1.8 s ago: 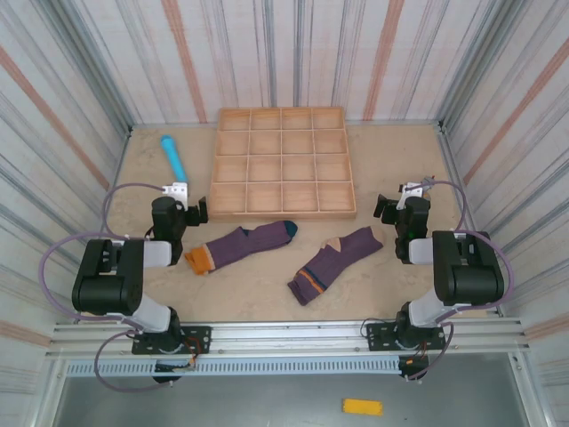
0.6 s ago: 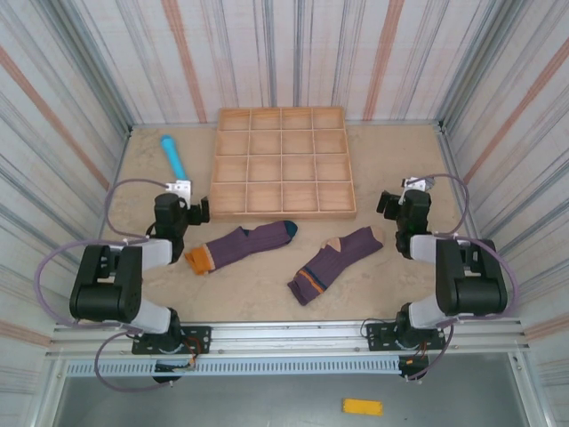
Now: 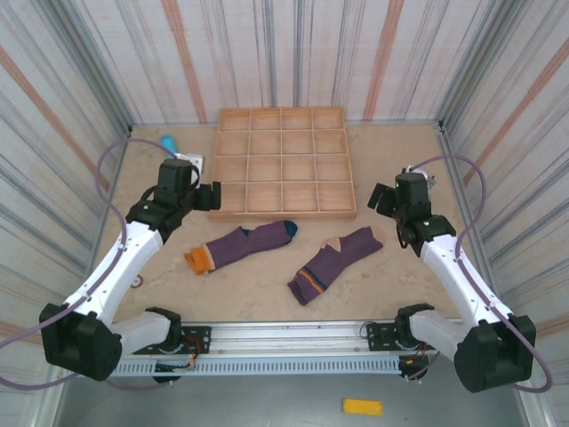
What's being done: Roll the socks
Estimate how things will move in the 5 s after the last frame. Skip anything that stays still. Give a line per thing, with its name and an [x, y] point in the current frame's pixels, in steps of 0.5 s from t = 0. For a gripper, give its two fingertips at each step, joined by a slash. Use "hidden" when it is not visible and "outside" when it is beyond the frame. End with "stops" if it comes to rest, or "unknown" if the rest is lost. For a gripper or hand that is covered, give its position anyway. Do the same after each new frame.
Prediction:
robot's left gripper: [187, 186]/[219, 188] [228, 231]/[251, 233] [260, 266]/[281, 265] [277, 288]/[298, 282] [282, 291]/[301, 281] [289, 289]/[300, 283] [291, 278]/[292, 278] [295, 279]/[296, 278] [295, 279]/[296, 278] [293, 280]/[294, 279] [290, 282]/[296, 276]
robot's right gripper: [376, 190]/[407, 201] [339, 240]/[371, 242] [321, 266]/[348, 256] [318, 290]/[343, 276] [319, 296]/[342, 281] [315, 302]/[336, 285] [308, 303]/[322, 288] [295, 303]/[307, 289] [301, 300]/[311, 287] [299, 296]/[307, 286] [302, 289]/[302, 288]

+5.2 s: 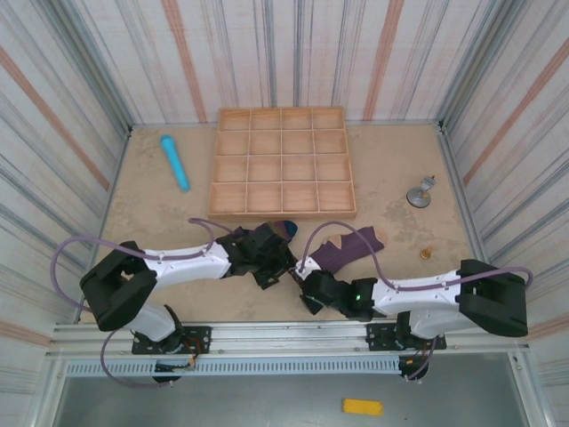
purple sock with striped cuff: [338, 255] [342, 252] [350, 252] [351, 252] [354, 251] [354, 251] [353, 251] [352, 251] [334, 252] stops
robot's left gripper: [279, 280]/[298, 264] [280, 261]/[294, 254] [280, 262]/[294, 259] [292, 275]/[305, 274] [302, 273]/[312, 273] [309, 272]/[318, 271] [311, 269]/[318, 268] [306, 265]/[308, 264] [286, 271]/[288, 271] [290, 273]/[292, 272] [286, 271]/[288, 270]
robot's right gripper: [302, 285]/[302, 284] [307, 287]/[307, 287] [322, 285]/[323, 285] [321, 285]/[322, 285] [322, 283]/[323, 283] [321, 280]/[322, 281] [322, 277]/[322, 278] [319, 273]/[328, 279] [308, 274]/[322, 269] [300, 285]/[311, 270] [294, 289]/[302, 275]

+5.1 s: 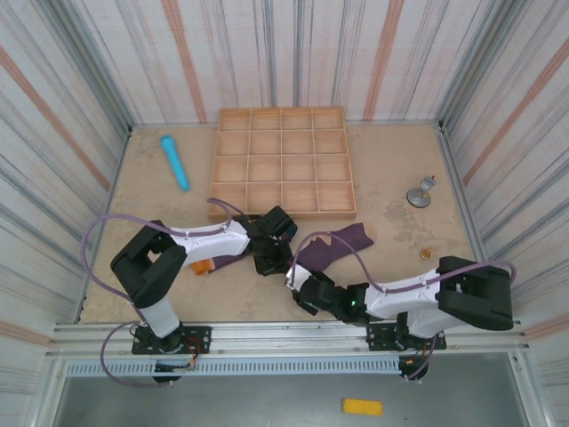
purple sock with striped cuff: [331, 250] [330, 250] [329, 251] [333, 253] [337, 255] [338, 257] [339, 259] [333, 258] [322, 255] [311, 252] [311, 252]
robot's left gripper: [286, 271]/[288, 270] [286, 271]/[288, 270] [285, 269]/[287, 268] [279, 267]/[296, 257] [278, 273]/[289, 268] [286, 267]/[299, 261] [288, 271]/[295, 268] [288, 266]/[290, 265] [267, 268]/[269, 267] [271, 284]/[273, 282] [273, 282]/[275, 281]
robot's right gripper: [293, 289]/[302, 276] [292, 283]/[299, 274] [293, 277]/[294, 277] [296, 275]/[297, 274] [299, 278]/[301, 278] [300, 280]/[301, 280] [299, 281]/[300, 281] [303, 281]/[322, 280] [327, 265]/[345, 271] [308, 250]/[322, 256] [297, 249]/[317, 250]

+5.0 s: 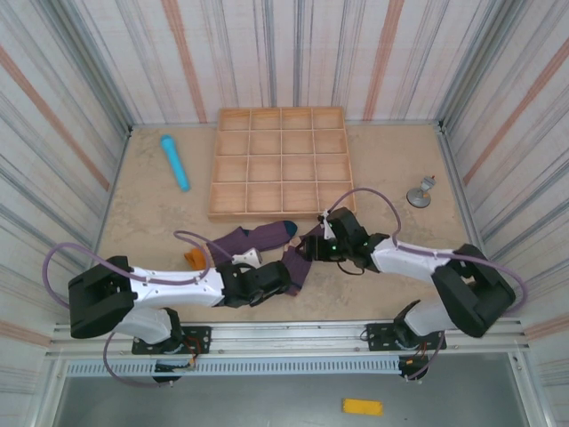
robot's left gripper: [273, 282]/[275, 281] [271, 279]/[273, 278] [278, 280]/[280, 279] [278, 280]/[280, 279] [278, 282]/[281, 280] [273, 280]/[287, 271] [277, 277]/[288, 273] [278, 273]/[288, 269] [287, 268]/[289, 266] [278, 269]/[280, 268] [278, 272]/[279, 271]
robot's right gripper: [296, 250]/[317, 250] [300, 296]/[317, 280] [294, 300]/[304, 284] [289, 293]/[297, 280] [292, 289]/[294, 288] [301, 283]/[302, 283] [297, 277]/[298, 277] [298, 276]/[299, 276] [298, 275]/[299, 275] [303, 281]/[314, 277] [299, 293]/[312, 277]

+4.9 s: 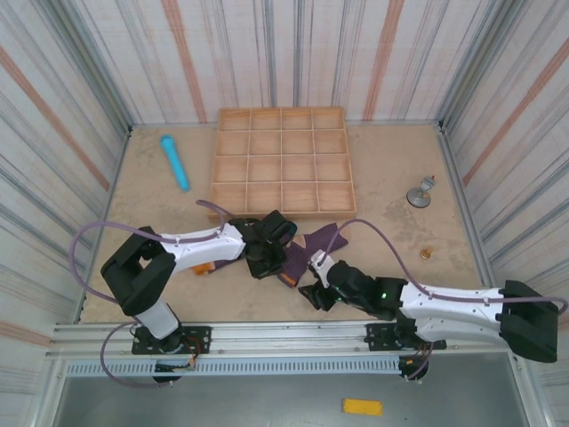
robot's left gripper: [278, 272]/[279, 271] [280, 276]/[281, 275] [280, 275]/[282, 275] [274, 276]/[292, 266] [274, 267]/[293, 258] [276, 269]/[290, 262] [285, 261]/[294, 257] [285, 260]/[288, 258] [280, 263]/[284, 261] [283, 266]/[287, 264] [284, 267]/[288, 265]
robot's right gripper: [300, 289]/[314, 275] [288, 293]/[296, 278] [285, 287]/[290, 278] [288, 281]/[289, 280] [293, 273]/[294, 272] [295, 266]/[296, 266] [297, 265]/[298, 265] [295, 265]/[301, 265] [295, 279]/[308, 269] [288, 287]/[298, 271] [287, 281]/[294, 270]

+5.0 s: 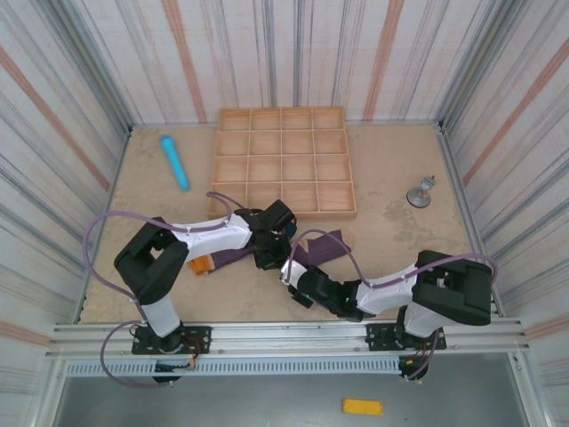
robot's left gripper: [284, 267]/[288, 265] [277, 266]/[294, 258] [278, 262]/[295, 254] [278, 261]/[293, 254] [283, 259]/[295, 254] [288, 255]/[291, 253] [278, 263]/[282, 261] [278, 265]/[281, 263] [278, 266]/[281, 264] stops
robot's right gripper: [288, 280]/[294, 270] [290, 272]/[291, 270] [296, 266]/[298, 265] [298, 264]/[299, 263] [299, 263]/[300, 263] [298, 261]/[304, 262] [298, 266]/[313, 259] [296, 286]/[309, 268] [279, 285]/[288, 269] [281, 280]/[290, 267] [285, 280]/[294, 267]

